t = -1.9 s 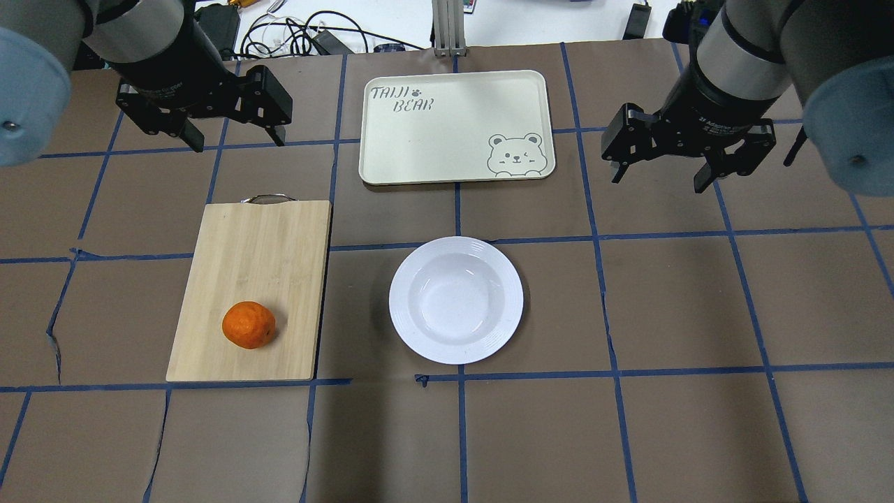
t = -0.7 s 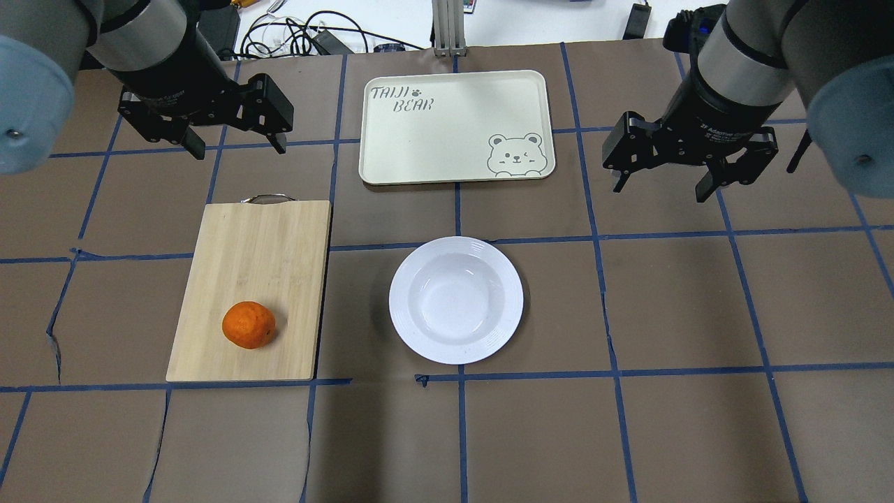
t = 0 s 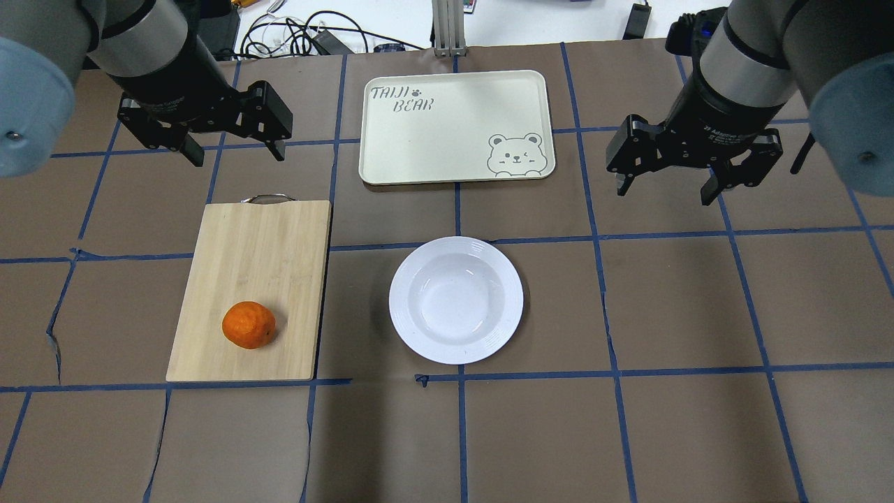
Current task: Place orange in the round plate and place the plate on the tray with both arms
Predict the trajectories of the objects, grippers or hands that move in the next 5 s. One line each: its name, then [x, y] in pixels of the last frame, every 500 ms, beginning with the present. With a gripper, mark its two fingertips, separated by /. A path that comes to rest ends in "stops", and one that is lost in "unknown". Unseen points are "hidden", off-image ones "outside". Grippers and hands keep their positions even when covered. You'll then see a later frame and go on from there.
orange: [249, 324] [249, 324] [249, 324] [249, 324] [269, 313] [304, 295] [365, 290] [432, 288] [479, 286] stops
robot's left gripper: [204, 160]/[278, 154] [204, 173]/[277, 166] [209, 254]/[273, 250] [204, 313]/[262, 312] [232, 323]/[275, 326] [275, 302]/[316, 299] [392, 295]/[431, 280] [429, 302]/[467, 286] [395, 263]/[449, 246] [332, 237]/[400, 222] [279, 190]/[351, 181]

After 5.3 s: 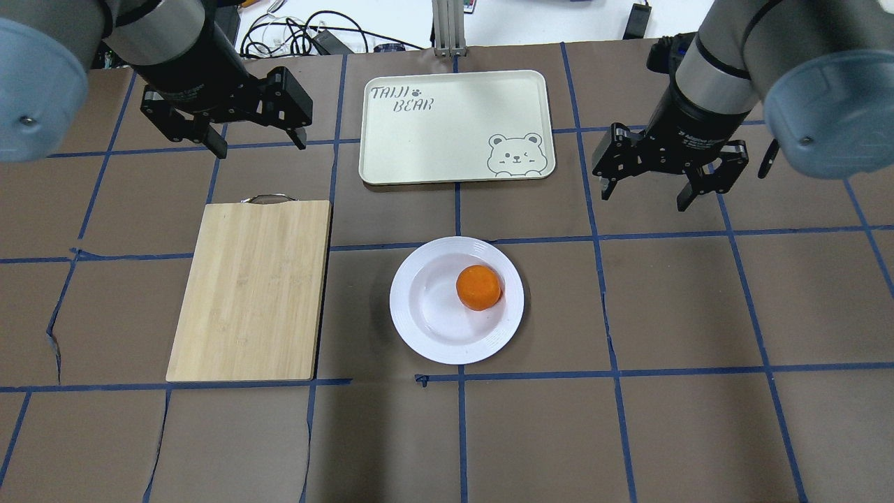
orange: [479, 286] [479, 286] [479, 286] [479, 286] [479, 286] [479, 286] [477, 288] [469, 291] [429, 280] [414, 279] [414, 275]
white round plate: [455, 299] [455, 299] [455, 299] [455, 299] [455, 299] [455, 299] [453, 300] [447, 304] [437, 297] [438, 291] [437, 285]
robot's right gripper: [606, 195]/[674, 206] [552, 188]/[606, 201] [515, 208]/[558, 222] [493, 221]/[529, 237] [491, 239]/[518, 251] [484, 249]/[510, 260] [475, 257]/[500, 266] [473, 262]/[490, 268] [477, 260]/[485, 262] [474, 240]/[479, 241] [468, 226]/[470, 227]

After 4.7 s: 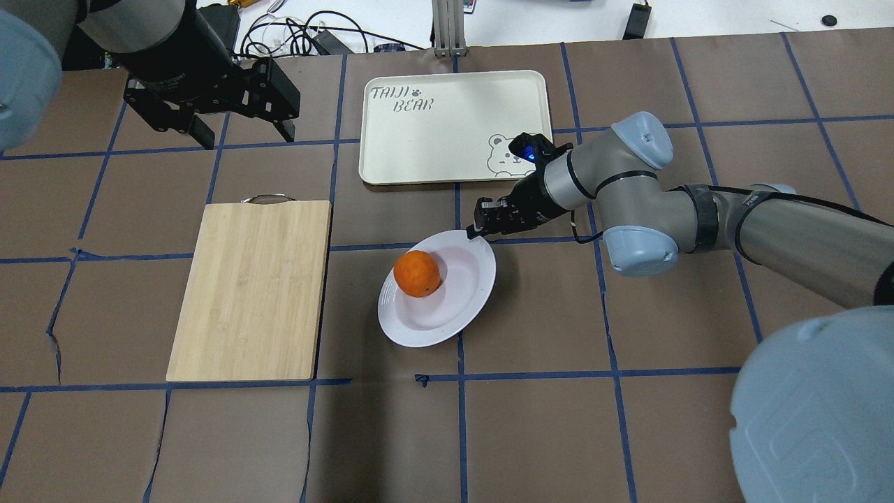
orange: [416, 272] [412, 277] [410, 274] [408, 255] [405, 217] [411, 167] [420, 129] [428, 114] [434, 104] [437, 110] [438, 117]
white round plate: [437, 288] [437, 284] [438, 275] [437, 256] [437, 226] [441, 179] [449, 140] [454, 124] [459, 114] [460, 119] [462, 126]
robot's right gripper: [470, 233]/[473, 234] [464, 222]/[467, 223] [461, 214]/[463, 215] [469, 196]/[471, 198] [477, 170]/[478, 172] [486, 127]/[487, 129] [495, 87]/[495, 89] [498, 72]/[498, 74] [500, 68]/[500, 71] [500, 76]/[500, 78] [500, 84]/[500, 86]

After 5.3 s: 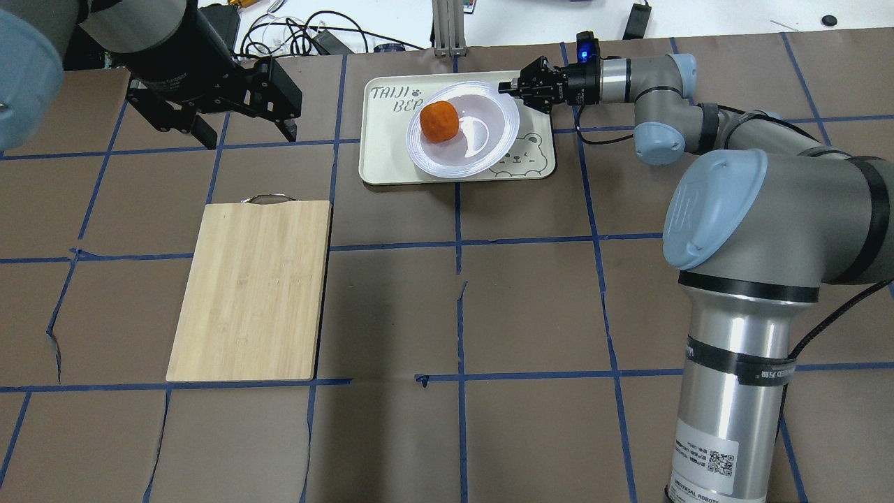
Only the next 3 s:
robot's right gripper: [500, 87]/[500, 89] [501, 86]/[504, 95] [517, 61]/[538, 88] [551, 40]/[586, 69] [599, 74]/[653, 92] [616, 127]/[683, 137] [614, 156]/[686, 161]

